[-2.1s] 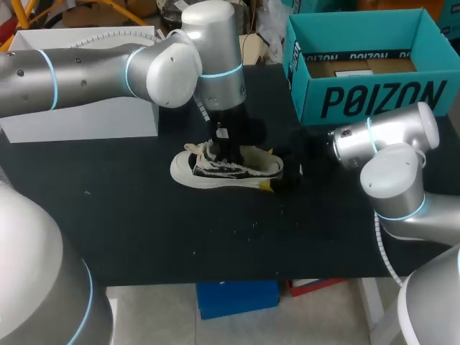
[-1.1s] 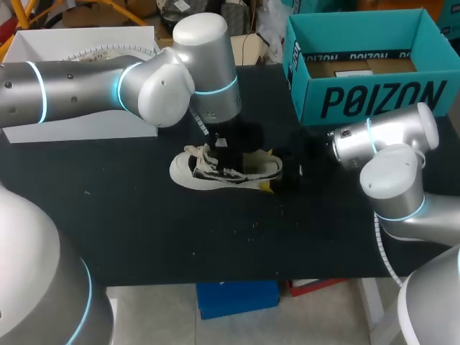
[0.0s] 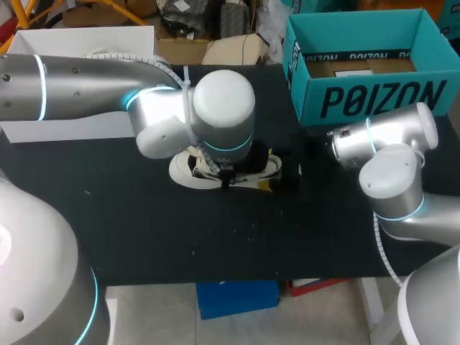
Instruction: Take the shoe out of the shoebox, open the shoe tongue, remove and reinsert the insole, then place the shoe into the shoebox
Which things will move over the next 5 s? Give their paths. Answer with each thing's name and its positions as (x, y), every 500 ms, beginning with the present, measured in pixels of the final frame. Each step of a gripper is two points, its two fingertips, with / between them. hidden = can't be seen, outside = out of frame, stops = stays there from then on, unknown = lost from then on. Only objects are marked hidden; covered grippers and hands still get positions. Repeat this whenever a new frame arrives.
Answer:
blue and white insole: hidden hidden (230, 169) (232, 167) (237, 165) (239, 165) (240, 165) (247, 165) (259, 160) (270, 150) (275, 139)
robot's left gripper: (232, 171)/(231, 178) (233, 170)/(232, 174) (237, 172)/(236, 174) (235, 165)/(235, 165) (242, 167)/(242, 167) (254, 162)/(250, 171) (265, 160)/(263, 168) (269, 166)/(268, 168) (275, 157)/(274, 159) (289, 135)/(289, 137) (283, 134)/(282, 137)

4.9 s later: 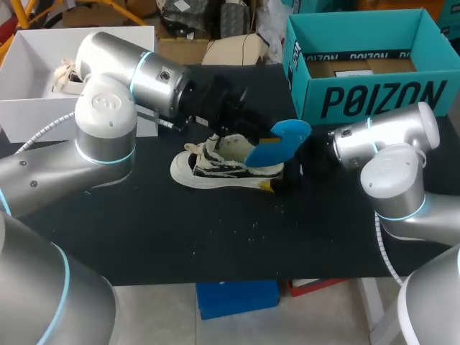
blue and white insole: (278, 144) (265, 122) (257, 106) (275, 96) (284, 90) (292, 88) (296, 88) stops
robot's left gripper: (283, 134)/(282, 136) (264, 99)/(263, 101) (249, 74)/(248, 75) (267, 62)/(266, 63) (273, 51)/(272, 52) (280, 49)/(279, 51) (284, 49)/(283, 51) stops
robot's right gripper: (259, 186)/(261, 163) (259, 186)/(261, 163) (259, 186)/(261, 163) (259, 186)/(261, 163) (259, 186)/(261, 163) (259, 186)/(261, 163) (259, 186)/(261, 164) (271, 182)/(270, 157) (266, 173)/(265, 148) (262, 176)/(262, 151) (261, 185)/(262, 159)

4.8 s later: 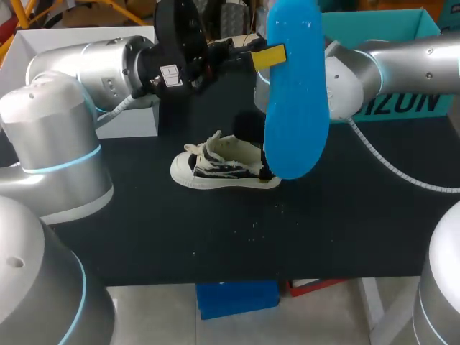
robot's right gripper: (261, 182)/(262, 157) (259, 186)/(261, 161) (257, 183)/(258, 157) (259, 184)/(259, 157) (263, 188)/(264, 162) (264, 191)/(264, 165) (269, 189)/(269, 163) (272, 165)/(271, 139) (251, 157)/(249, 132) (234, 160)/(232, 136) (230, 163)/(230, 153)

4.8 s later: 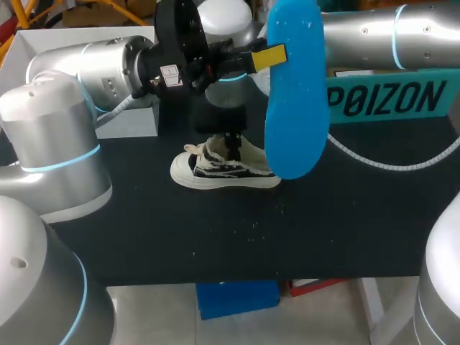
black and white canvas shoe: (226, 165) (226, 165) (230, 153) (249, 129) (263, 125) (254, 131) (244, 138) (247, 147) stops
robot's right gripper: (233, 164)/(232, 146) (232, 158)/(232, 157) (230, 151)/(230, 151) (264, 117)/(264, 117) (278, 121)/(278, 121) (275, 127)/(276, 127) (263, 139)/(263, 139) (256, 145)/(269, 145) (251, 112)/(285, 119) (264, 100)/(294, 116) (268, 88)/(289, 111)

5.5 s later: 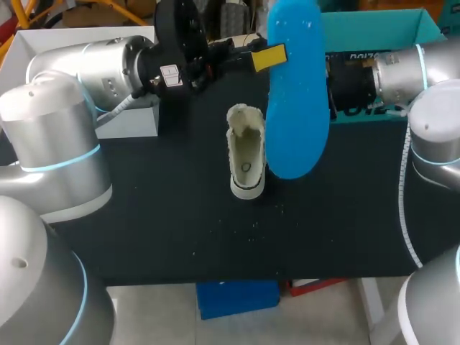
blue and white insole: (296, 88) (296, 88) (296, 91) (297, 107) (305, 129) (302, 151) (292, 173) (279, 206) (277, 212) (276, 211) (266, 202)
robot's left gripper: (284, 49)/(283, 50) (284, 49)/(283, 51) (284, 49)/(283, 51) (286, 84)/(285, 86) (290, 92)/(289, 94) (291, 157)/(290, 160) (282, 162)/(281, 165) (280, 210)/(278, 213) (265, 218)/(264, 220) (264, 237)/(263, 238) (264, 239)/(262, 241)
robot's right gripper: (271, 90)/(281, 116) (273, 96)/(278, 124) stops

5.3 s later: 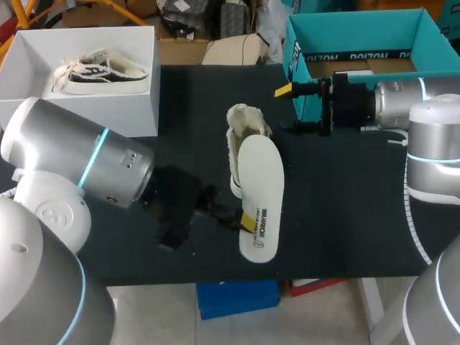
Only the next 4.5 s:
blue and white insole: (260, 196) (235, 175) (234, 165) (244, 141) (251, 132) (254, 129) stops
robot's left gripper: (256, 231)/(255, 232) (234, 210)/(233, 210) (233, 197)/(232, 198) (243, 169)/(242, 170) (248, 152)/(247, 153) (250, 154)/(250, 155) (250, 154)/(250, 155) (250, 154)/(250, 155) (250, 154)/(250, 155) (248, 148)/(243, 154)
robot's right gripper: (274, 96)/(277, 124) (274, 96)/(277, 124) (274, 96)/(277, 124) (274, 96)/(277, 124) (275, 96)/(277, 124) (274, 96)/(277, 124) (269, 106)/(271, 128) (260, 113)/(261, 121) (256, 119)/(257, 123) (255, 121)/(255, 122)

